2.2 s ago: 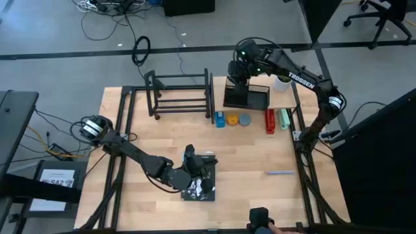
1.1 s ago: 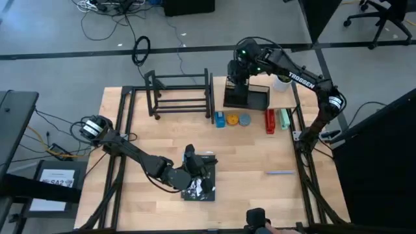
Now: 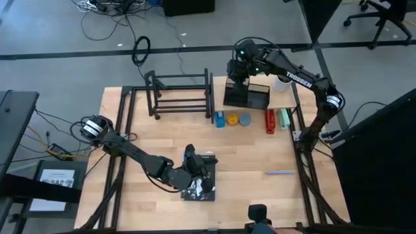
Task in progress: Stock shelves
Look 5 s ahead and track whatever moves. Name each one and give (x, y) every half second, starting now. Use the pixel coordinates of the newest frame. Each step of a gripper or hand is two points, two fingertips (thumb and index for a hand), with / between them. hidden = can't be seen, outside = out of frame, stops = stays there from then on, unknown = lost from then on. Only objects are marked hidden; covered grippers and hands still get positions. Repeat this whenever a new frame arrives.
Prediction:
right gripper: (234, 83)/(237, 82) (233, 81)/(238, 78) (232, 83)/(242, 78) (231, 85)/(241, 80) (231, 84)/(239, 79) (231, 84)/(239, 79) (231, 83)/(239, 79) (232, 81)/(240, 77) (232, 79)/(240, 74) (233, 76)/(240, 72) (230, 78)/(237, 72)
human hand: (265, 233)/(269, 225) (265, 233)/(269, 226) (268, 232)/(271, 218) (265, 231)/(268, 214) (266, 231)/(270, 214) (266, 231)/(270, 217) (266, 230)/(271, 218) (268, 227)/(273, 213) outside outside outside

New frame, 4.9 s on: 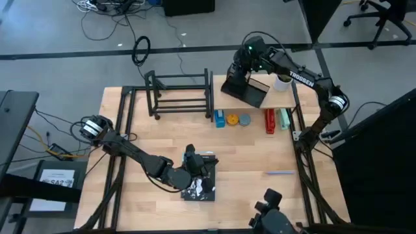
black mesh desk organizer: (246, 90) (246, 89) (246, 89) (246, 89) (243, 89) (241, 90) (240, 91) stops
right gripper: (230, 78)/(237, 72) (230, 76)/(237, 70) (231, 75)/(239, 70) (236, 75)/(244, 69) (236, 76)/(243, 70) (232, 76)/(239, 70) (227, 76)/(234, 71) (222, 77)/(231, 71) (220, 77)/(229, 71) (223, 75)/(230, 68) (232, 70)/(234, 62)

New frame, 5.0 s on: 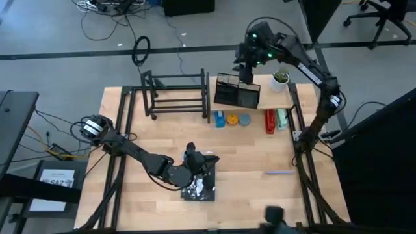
succulent in white pot: (279, 81) hidden (279, 81) (279, 81) (279, 81) (279, 81) (279, 80) (275, 78) (271, 75) stops
right gripper: (232, 70)/(234, 62) (266, 87)/(271, 79) (273, 82)/(281, 72) (274, 99)/(288, 86) (272, 96)/(288, 85) (270, 89)/(286, 78) (271, 88)/(286, 77) (267, 85)/(282, 75) (263, 82)/(278, 73) (262, 79)/(276, 71) (263, 76)/(276, 70)

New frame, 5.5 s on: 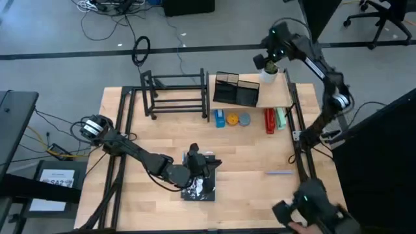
succulent in white pot: (269, 73) (269, 75) (272, 79) (271, 79) (272, 84) (273, 83) stops
right gripper: (263, 72)/(275, 69) (265, 73)/(276, 72) (266, 79)/(279, 77) (265, 77)/(278, 77) (267, 82)/(280, 81) (280, 79)/(289, 72) (283, 85)/(290, 73) (269, 102)/(280, 91) (266, 98)/(281, 88) (265, 92)/(283, 81) (265, 88)/(281, 78)

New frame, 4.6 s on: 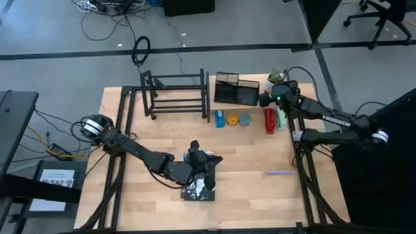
succulent in white pot: (274, 82) (273, 79) (270, 78) (268, 76) (267, 75) (267, 75) (267, 75) (266, 75) (266, 75) (265, 75) (263, 97)
right gripper: (265, 91)/(283, 79) (265, 87)/(281, 77) (264, 85)/(278, 75) (264, 84)/(279, 74) (263, 86)/(279, 74) (261, 89)/(278, 75) (259, 85)/(276, 74) (258, 81)/(274, 73) (258, 80)/(273, 72) (257, 79)/(272, 72) (257, 103)/(270, 93)

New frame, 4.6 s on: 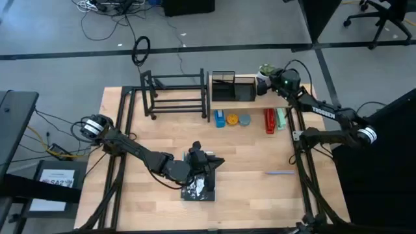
succulent in white pot: (265, 75) (263, 103) (260, 130) (260, 154) (261, 159) stops
left gripper: (225, 159)/(225, 161) (225, 159)/(225, 161) (225, 159)/(225, 161) (225, 159)/(225, 161) (224, 159)/(224, 161) (224, 159)/(224, 161) (230, 153)/(231, 155) (231, 157)/(231, 159) (233, 166)/(233, 168) stops
right gripper: (257, 79)/(272, 72) (256, 109)/(270, 99) (255, 139)/(267, 125) (254, 164)/(266, 148) (256, 169)/(266, 153) (266, 165)/(271, 147) (270, 142)/(280, 131) (266, 126)/(276, 119) (262, 120)/(271, 113) stops

